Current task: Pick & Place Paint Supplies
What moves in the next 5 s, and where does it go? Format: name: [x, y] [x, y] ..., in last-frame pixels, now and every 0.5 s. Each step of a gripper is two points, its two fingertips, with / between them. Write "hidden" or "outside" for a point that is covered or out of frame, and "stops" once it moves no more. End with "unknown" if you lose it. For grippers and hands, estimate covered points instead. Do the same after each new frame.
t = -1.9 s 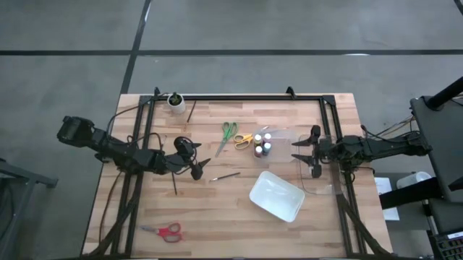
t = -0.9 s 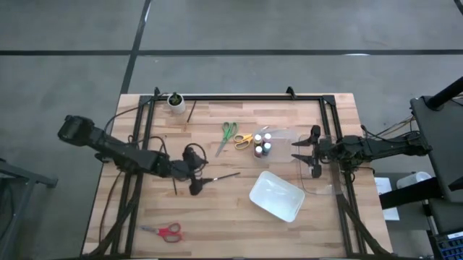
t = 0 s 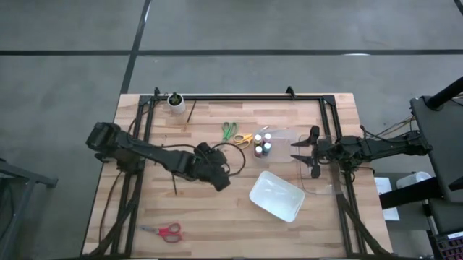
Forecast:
robot's left gripper: [219, 154]/[229, 171] [215, 153]/[225, 169] [213, 159]/[221, 175] [219, 167]/[224, 184] [230, 167]/[234, 184] [226, 169]/[230, 185] [224, 170]/[226, 183] [223, 172]/[225, 180] [223, 174]/[224, 177] [223, 174]/[223, 175] [223, 173]/[223, 173]

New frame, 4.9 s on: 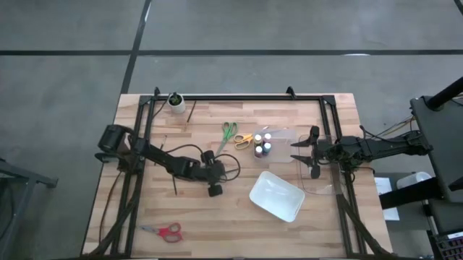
short black paintbrush: [224, 173] [224, 173] [224, 173] [232, 170] [250, 178] [260, 185] [266, 191] [272, 197] stops
robot's left gripper: [223, 173]/[223, 173] [223, 173]/[223, 173] [224, 172]/[224, 172] [233, 170]/[233, 170] [250, 177]/[250, 177] [264, 187]/[264, 187] [271, 192]/[271, 192] [274, 198]/[274, 198] [274, 195]/[274, 195] [275, 190]/[272, 200] [267, 176]/[266, 186]

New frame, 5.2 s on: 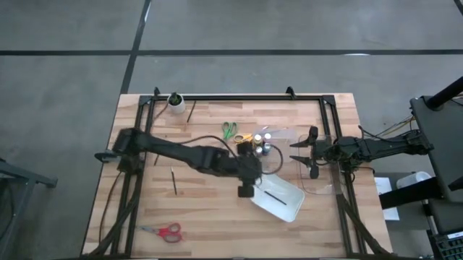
robot's left gripper: [261, 164]/[262, 175] [238, 137]/[241, 147] [229, 114]/[232, 121] [191, 110]/[198, 114] [186, 118]/[194, 121] [187, 121]/[194, 123] [187, 122]/[194, 124] [189, 123]/[194, 125] stops

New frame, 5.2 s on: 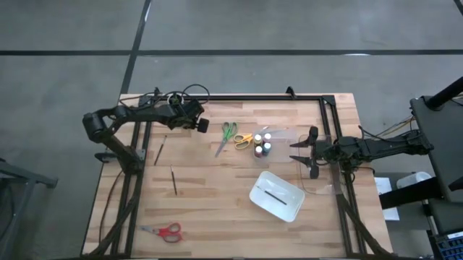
robot's left gripper: [194, 122]/[194, 122] [192, 123]/[193, 124] [190, 124]/[196, 126] [190, 126]/[194, 127] [192, 127]/[192, 127] [192, 127]/[192, 127] [192, 127]/[192, 127] [193, 125]/[193, 125] [193, 124]/[193, 124] [195, 123]/[195, 123] [203, 125]/[203, 125]

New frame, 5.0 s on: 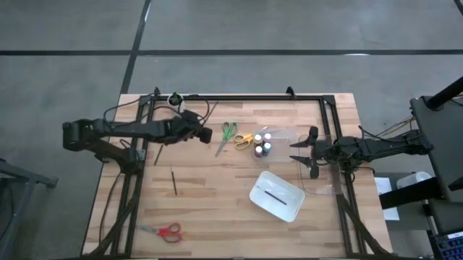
long paintbrush with orange bristles: [207, 118] [230, 131] [239, 155] [254, 180] [265, 190] [277, 200] [281, 201] [277, 198] [274, 197] [271, 202] [271, 203]
robot's left gripper: [203, 125]/[203, 125] [219, 140]/[219, 140] [229, 161]/[229, 161] [238, 179]/[238, 179] [253, 185]/[253, 185] [262, 191]/[262, 191] [266, 192]/[266, 192] [265, 191]/[265, 191] [265, 191]/[265, 191] [267, 188]/[265, 195] [260, 172]/[260, 181]

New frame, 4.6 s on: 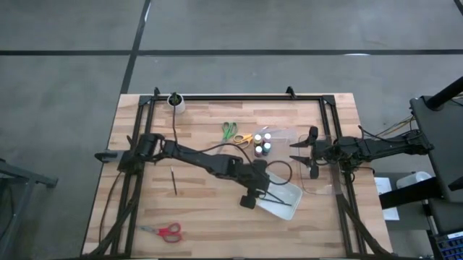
robot's left gripper: [268, 187]/[265, 194] [255, 167]/[256, 177] [207, 155]/[218, 163] [179, 170]/[191, 172] [168, 184]/[179, 181] [168, 186]/[179, 184] [169, 185]/[180, 183] [171, 185]/[181, 183] [170, 185]/[178, 184] stops

